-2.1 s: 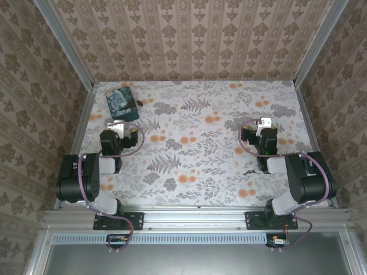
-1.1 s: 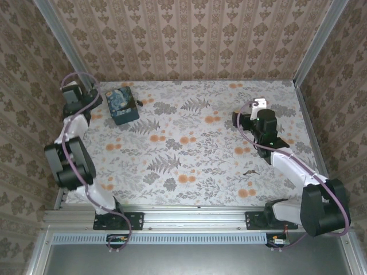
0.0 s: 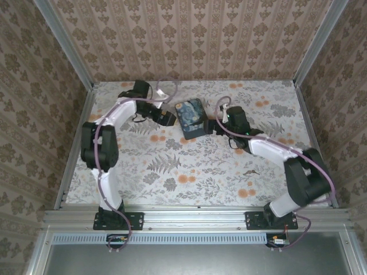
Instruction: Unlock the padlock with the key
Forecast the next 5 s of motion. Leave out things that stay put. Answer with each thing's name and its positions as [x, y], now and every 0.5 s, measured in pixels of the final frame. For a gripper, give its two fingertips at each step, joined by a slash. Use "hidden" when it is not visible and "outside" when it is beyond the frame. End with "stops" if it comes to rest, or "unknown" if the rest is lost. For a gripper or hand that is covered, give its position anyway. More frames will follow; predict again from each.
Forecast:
blue painted tin box: [192, 119] [198, 121] [177, 133] stops
silver keys on a ring: [251, 172] [251, 172] [251, 172] [251, 172] [251, 172] [250, 172] [243, 169] [228, 161] [207, 149] [202, 148] [201, 147]
robot's left gripper: [166, 117]/[176, 122] [154, 115]/[167, 113] [144, 117]/[159, 113] [153, 125]/[172, 129] [156, 130]/[175, 134] [162, 130]/[182, 136] [164, 123]/[184, 130] [173, 133]/[191, 137] [188, 145]/[197, 143] [192, 147]/[196, 145] [193, 150]/[197, 148]
robot's right gripper: [206, 123]/[224, 122] [195, 118]/[212, 119] [168, 147]/[185, 145] [239, 146]/[250, 151] [248, 165]/[257, 172] [249, 169]/[254, 173] [250, 166]/[252, 167] [224, 155]/[225, 156] [204, 142]/[205, 142] stops

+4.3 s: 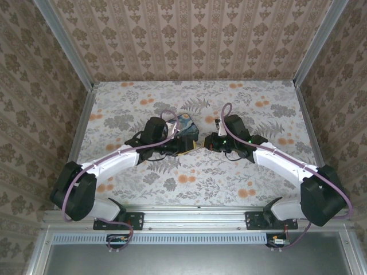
silver keys on a ring: [202, 148] [201, 147] [201, 147] [199, 148] [198, 149] [196, 144] [195, 140] [193, 143] [196, 144] [196, 144] [192, 142]
robot's left gripper: [190, 149]/[196, 147] [192, 149]/[197, 147] [194, 150]/[198, 148] [195, 150]/[198, 148] [196, 149]/[196, 149] [201, 143]/[201, 143] [196, 134]/[196, 134] [194, 145]/[194, 145] [194, 143]/[194, 143] [191, 137]/[191, 137] [189, 141]/[189, 141]
robot's right gripper: [204, 143]/[204, 143] [204, 141]/[204, 142] [202, 140]/[202, 140] [200, 142]/[200, 142] [199, 143]/[200, 143] [216, 133]/[224, 137] [210, 134]/[214, 133] [206, 133]/[209, 138] [203, 135]/[207, 140] [205, 133]/[209, 134] [201, 136]/[205, 136]

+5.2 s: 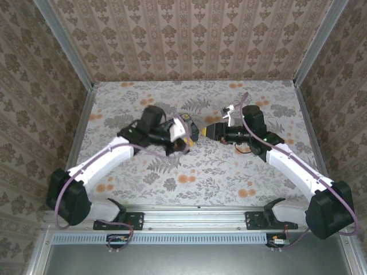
silver keys on a ring: [192, 143] [206, 141] [206, 141] [207, 141] [208, 141] [208, 139] [214, 131] [209, 128] [207, 128] stops
robot's left gripper: [192, 145]/[192, 145] [204, 134]/[204, 135] [204, 133]/[204, 133] [205, 134]/[205, 134] [206, 135]/[206, 135] [206, 135]/[206, 135] [198, 133]/[201, 144] [196, 130]/[200, 129] [204, 124]/[205, 121] [202, 127]/[204, 124] [202, 128]/[204, 125]
robot's right gripper: [202, 132]/[207, 134] [210, 135]/[214, 140] [211, 134]/[214, 139] [212, 131]/[213, 135] [211, 130]/[212, 133] [210, 133]/[210, 133] [217, 129]/[217, 129] [213, 124]/[213, 124] [210, 126]/[210, 126] [210, 123]/[210, 123] [208, 123]/[208, 123]

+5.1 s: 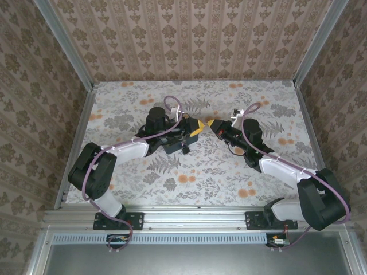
silver keys on a ring: [205, 127] [204, 130] [201, 145] [201, 144] [201, 143] [200, 142] [201, 144] [210, 147] [219, 151] [225, 155] [218, 157]
robot's left gripper: [203, 128]/[204, 126] [200, 130]/[200, 130] [196, 144]/[196, 144] [196, 144]/[196, 144] [196, 142]/[196, 142] [196, 141]/[196, 141] [180, 133]/[185, 134] [172, 151]/[184, 152] [183, 153]/[193, 150] [184, 150]/[191, 147] [184, 147]/[189, 145]
robot's right gripper: [208, 123]/[208, 123] [207, 125]/[209, 127] [204, 134]/[209, 132] [201, 142]/[202, 140] [200, 144]/[201, 142] [199, 143]/[199, 143] [203, 144]/[203, 144] [218, 144]/[218, 144] [225, 146]/[225, 146] [224, 147]/[224, 147] [218, 156]/[218, 156]

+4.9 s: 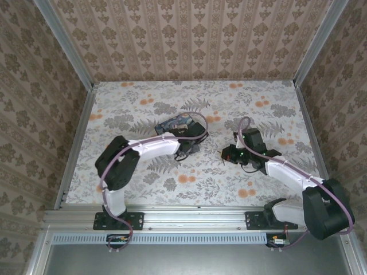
blue painted tin box: [177, 132] [180, 140] [174, 144] [172, 144] [171, 143] [171, 142] [171, 141] [171, 140] [171, 136] [171, 137] [170, 141]
small black padlock: hidden [185, 147] [182, 147] [180, 147] [179, 146] [179, 146] [178, 144] [178, 144] [177, 140] [176, 140] [175, 143]
silver keys on a ring: [222, 157] [203, 158] [196, 154] [190, 151] [189, 151] [188, 151] [186, 150] [186, 148] [182, 145] [180, 145] [180, 147]
robot's left gripper: [184, 149]/[189, 147] [184, 148]/[188, 144] [183, 149]/[186, 145] [181, 148]/[184, 144] [181, 148]/[183, 143] [181, 147]/[183, 143] [180, 146]/[182, 141] [180, 145]/[182, 141] [180, 144]/[182, 140] [177, 140]/[179, 135] [175, 144]/[177, 140]
robot's right gripper: [221, 154]/[221, 154] [203, 156]/[203, 156] [197, 152]/[197, 152] [190, 151]/[190, 151] [189, 152]/[189, 152] [189, 152]/[189, 152] [188, 149]/[188, 149] [187, 147]/[187, 147] [184, 146]/[184, 146] [178, 140]/[181, 141] [189, 144]/[192, 143]

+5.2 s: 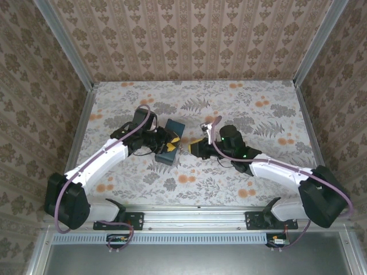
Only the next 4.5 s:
robot's right gripper: [188, 146]/[190, 145] [183, 145]/[184, 145] [179, 145]/[179, 145] [182, 144]/[186, 141] [193, 158]/[196, 152] [178, 155]/[180, 149] [178, 149]/[180, 145] [177, 147]/[178, 144] [178, 145]/[178, 145] [182, 142]/[182, 142]

